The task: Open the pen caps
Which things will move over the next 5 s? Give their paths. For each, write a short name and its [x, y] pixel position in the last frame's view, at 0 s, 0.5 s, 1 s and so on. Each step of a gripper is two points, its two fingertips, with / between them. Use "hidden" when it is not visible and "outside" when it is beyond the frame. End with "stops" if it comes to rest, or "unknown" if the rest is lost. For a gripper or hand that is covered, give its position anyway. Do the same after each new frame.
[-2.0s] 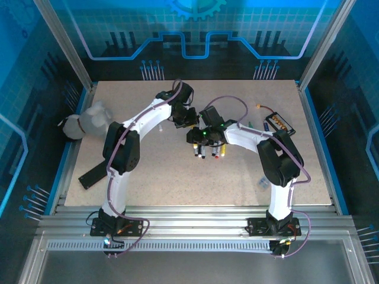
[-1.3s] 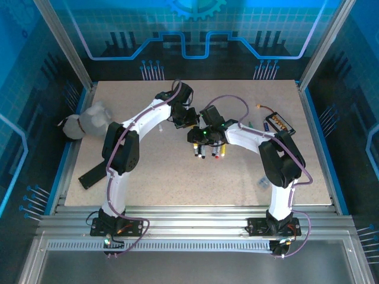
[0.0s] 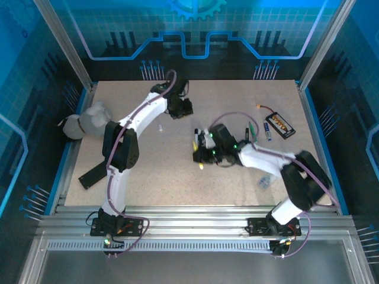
yellow highlighter pen: [198, 156] [216, 149] [235, 135] [239, 137] [239, 138] stops
robot's left gripper: [186, 115]/[189, 114] [175, 113]/[178, 112] [169, 125]/[172, 125] [167, 130]/[170, 130] [164, 131]/[171, 130] [165, 128]/[171, 127] [173, 125]/[181, 124] [188, 128]/[197, 127] [190, 133]/[197, 132] [190, 134]/[196, 133] [191, 133]/[192, 133]
robot's right gripper: [193, 158]/[195, 159] [214, 148]/[217, 148] [233, 138]/[236, 138] [236, 142]/[240, 142] [236, 142]/[242, 142] [239, 143]/[247, 143] [241, 135]/[249, 136] [231, 132]/[239, 132] [230, 132]/[238, 133] [228, 134]/[235, 134] [205, 141]/[211, 141]

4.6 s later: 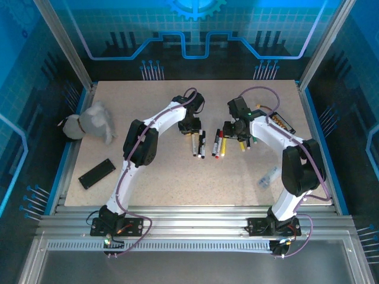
grey pen with black end: [194, 143] [192, 141] [194, 134] [194, 134] [192, 134] [193, 138] [205, 154] [217, 154] [227, 150] [238, 145] [244, 143]
small black pen cap: [192, 131] [191, 130] [194, 121] [193, 121] [191, 122] [191, 124] [179, 116] [175, 118] [174, 123] [173, 129] [172, 130]
robot's left gripper: [190, 134]/[194, 133] [190, 132]/[191, 132] [193, 124]/[194, 123] [192, 124]/[194, 123] [190, 124]/[195, 123] [191, 124]/[193, 124] [175, 107]/[177, 107] [172, 129]/[174, 129] [170, 130]/[173, 129] [169, 129]/[175, 128] [172, 128]/[177, 127]
robot's right gripper: [226, 134]/[233, 135] [201, 142]/[207, 143] [191, 140]/[198, 142] [191, 141]/[192, 142] [190, 142]/[191, 142] [190, 143]/[192, 143] [200, 172]/[201, 172] [225, 146]/[227, 146] [231, 150]/[233, 150] [236, 149]/[241, 149] [243, 146]/[249, 146]

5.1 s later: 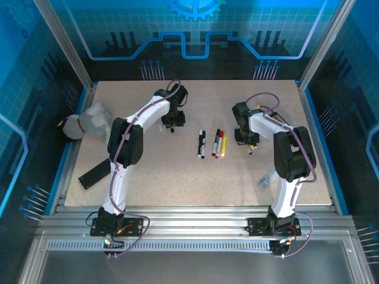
black pen with white end: [200, 144] [200, 144] [200, 144] [200, 144] [199, 144] [196, 142] [195, 135] [196, 133] [199, 132] stops
robot's left gripper: [173, 127]/[178, 126] [182, 129]/[189, 129] [192, 129]/[200, 129] [193, 133]/[201, 134] [194, 133]/[201, 134] [197, 132]/[197, 132] [191, 129]/[191, 129] [196, 120]/[197, 120] [198, 120]/[199, 120] [199, 117]/[200, 117] [196, 118]/[202, 117]
robot's right gripper: [243, 143]/[249, 143] [234, 136]/[242, 138] [225, 137]/[232, 139] [224, 138]/[231, 139] [224, 139]/[231, 140] [221, 141]/[227, 142] [211, 140]/[217, 141] [205, 138]/[212, 140] [199, 135]/[206, 137] [196, 137]/[196, 137] [195, 137]/[197, 137]

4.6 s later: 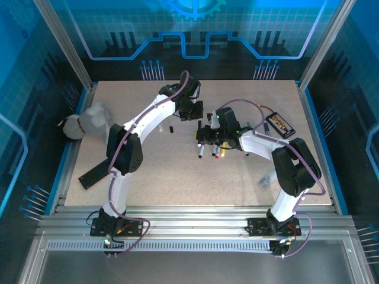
black pen with white end: [200, 131] [199, 131] [198, 132] [206, 145] [218, 155] [227, 151] [235, 146] [240, 145] [244, 143] stops
translucent white pen cap: hidden hidden hidden hidden [184, 116] [183, 124] [182, 131] stops
robot's left gripper: [199, 117]/[200, 117] [196, 118]/[202, 117] [197, 120]/[200, 119] [194, 107]/[195, 107] [181, 127]/[182, 127] [177, 132]/[181, 131] [176, 130]/[183, 129] [177, 127]/[184, 126] [184, 128]/[191, 128] [193, 129]/[201, 129] [199, 136]/[207, 136]
robot's right gripper: [196, 137]/[196, 137] [195, 137]/[196, 137] [194, 138]/[195, 138] [194, 177]/[195, 178] [225, 152]/[227, 152] [233, 154]/[235, 153] [234, 152]/[237, 152] [240, 148]/[246, 147] [245, 138]/[251, 137] [235, 142]/[242, 143] [229, 143]/[237, 144]

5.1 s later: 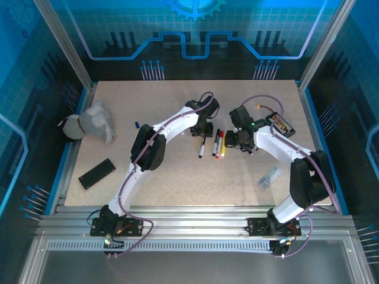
white marker with black ends: [203, 144] [202, 144] [201, 142] [202, 137] [205, 135] [203, 136] [207, 148] [225, 158] [237, 151] [240, 149] [241, 149]
black marker cap: [205, 134] [204, 134] [202, 132] [203, 126] [204, 124] [203, 125] [200, 122] [194, 123] [190, 132] stops
robot's left gripper: [199, 135]/[207, 136] [200, 135]/[204, 136] [200, 134]/[201, 134] [204, 123]/[204, 123] [203, 123]/[205, 123] [202, 124]/[204, 124] [197, 110]/[198, 110] [193, 131]/[195, 131] [188, 134]/[190, 134] [184, 134]/[191, 134] [185, 131]/[191, 131]
robot's right gripper: [229, 143]/[237, 144] [227, 144]/[234, 145] [209, 145]/[216, 145] [199, 143]/[207, 145] [202, 145]/[203, 145] [200, 146]/[202, 146] [195, 185]/[197, 184] [229, 164]/[231, 164] [237, 160]/[240, 160] [238, 156]/[245, 155] [241, 150]/[248, 149]

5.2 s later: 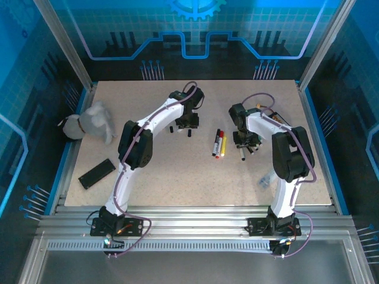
white marker with black ends: [216, 143] [216, 143] [216, 143] [215, 143] [214, 143] [206, 140] [202, 136] [206, 135] stops
robot's left gripper: [185, 127]/[192, 128] [201, 129]/[207, 129] [210, 133]/[217, 134] [212, 134]/[218, 135] [211, 133]/[217, 134] [211, 133]/[213, 133] [201, 125]/[202, 125] [205, 127]/[206, 127] [207, 126]/[208, 126] stops
robot's right gripper: [243, 147]/[250, 146] [239, 140]/[245, 141] [234, 145]/[240, 145] [235, 146]/[241, 147] [234, 149]/[239, 150] [228, 151]/[233, 151] [210, 145]/[219, 147] [202, 143]/[209, 146] [202, 145]/[203, 145] [202, 148]/[204, 148] [202, 148]/[203, 149]

